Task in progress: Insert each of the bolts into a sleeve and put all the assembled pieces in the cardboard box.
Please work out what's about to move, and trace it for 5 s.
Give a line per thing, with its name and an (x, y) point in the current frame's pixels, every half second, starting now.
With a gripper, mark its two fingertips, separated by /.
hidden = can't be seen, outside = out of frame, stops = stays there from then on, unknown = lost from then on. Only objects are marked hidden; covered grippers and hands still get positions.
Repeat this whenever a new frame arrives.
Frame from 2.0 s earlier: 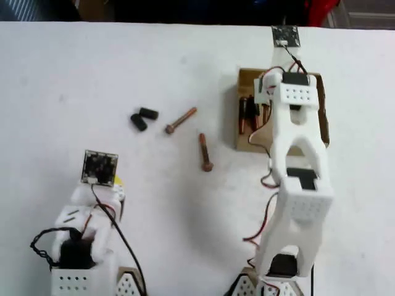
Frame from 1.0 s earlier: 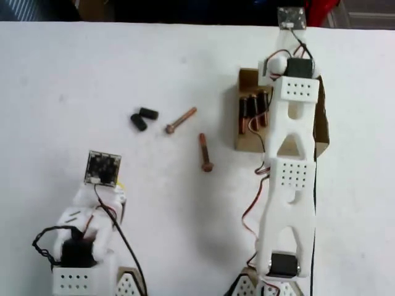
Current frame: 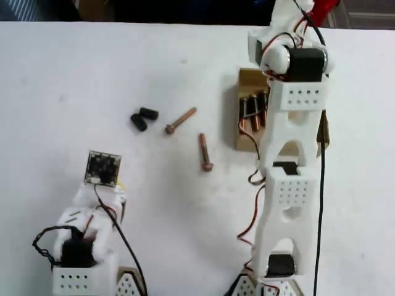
right gripper: (269, 49)/(294, 49) (271, 7)/(304, 6) (297, 3)/(339, 2) (336, 22)/(377, 16) (365, 58)/(394, 54) (299, 31)/(335, 26) (264, 61)/(291, 58) (242, 100)/(266, 96) (233, 118)/(256, 112) (223, 136)/(246, 129) (215, 142)/(236, 133)

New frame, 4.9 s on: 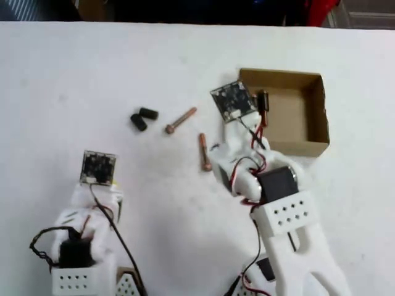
left gripper: (98, 179)/(112, 180) (92, 181)/(104, 181) (79, 183)/(91, 182) (77, 183)/(88, 182) (74, 184)/(86, 182) stops
right gripper: (216, 145)/(238, 136) (211, 129)/(231, 120) (209, 107)/(230, 97) (187, 109)/(207, 99) (166, 112)/(183, 102) (144, 115)/(159, 104) (131, 120)/(145, 109) (133, 126)/(146, 115) (135, 125)/(144, 118) (131, 112)/(140, 105) (127, 99)/(136, 91)

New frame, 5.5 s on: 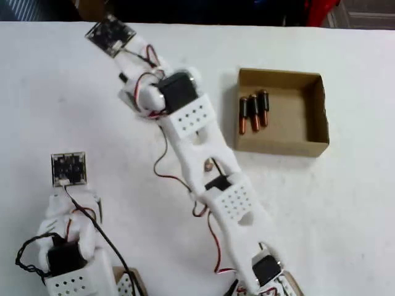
black sleeve: (126, 80) (148, 107) (170, 134) (192, 161) (191, 177) (191, 187) hidden hidden hidden hidden hidden
left gripper: (73, 183)/(85, 181) (80, 182)/(91, 180) (86, 180)/(98, 180) (93, 179)/(104, 180) stops
right gripper: (123, 86)/(133, 78) (146, 113)/(155, 105) (168, 141)/(178, 132) (190, 169)/(200, 160) (190, 184)/(199, 176) (190, 197)/(199, 189) (191, 202)/(200, 194) (192, 204)/(201, 195) (195, 209)/(203, 200) (197, 212)/(205, 203) (199, 215)/(208, 207)

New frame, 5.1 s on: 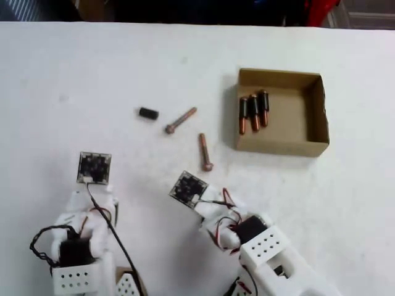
right gripper: (199, 216)/(208, 207) (199, 212)/(207, 204) (197, 203)/(205, 195) (202, 201)/(211, 193) (207, 210)/(215, 202) (208, 212)/(216, 204) (208, 211)/(216, 204) (208, 211)/(216, 203) (209, 209)/(217, 202) (201, 187)/(210, 180) (198, 154)/(209, 147)

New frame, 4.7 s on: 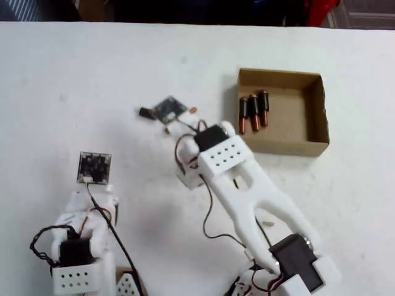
black sleeve: hidden (207, 125) (225, 135) (240, 146) (241, 151) (240, 151) (238, 152) (237, 154) stops
left gripper: (94, 179)/(106, 180) (94, 179)/(106, 180) (94, 179)/(106, 180) (91, 176)/(101, 180) (82, 171)/(93, 176) (83, 146)/(93, 153) (124, 128)/(133, 138) (162, 117)/(169, 128) (174, 114)/(181, 125) (173, 117)/(180, 128) (173, 119)/(180, 130)
right gripper: (196, 173)/(205, 166) (200, 142)/(212, 135) (219, 140)/(232, 134) (234, 151)/(247, 145) (235, 155)/(247, 150) (234, 155)/(246, 151) (232, 156)/(244, 151) (230, 158)/(243, 153) stops

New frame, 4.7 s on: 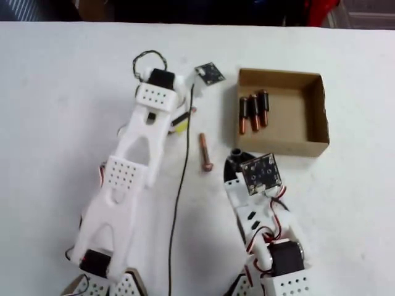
copper bolt: (181, 121) (181, 121) (181, 119) (179, 118) (172, 140) (165, 161) (149, 171) (142, 165) stops
left gripper: (173, 118)/(180, 129) (173, 120)/(179, 130) (174, 119)/(178, 126) (170, 118)/(175, 124) (162, 139)/(165, 146) (153, 159)/(155, 167) (136, 168)/(138, 176) (129, 161)/(129, 169) (129, 158)/(130, 167) (127, 148)/(133, 158) (128, 130)/(138, 140)

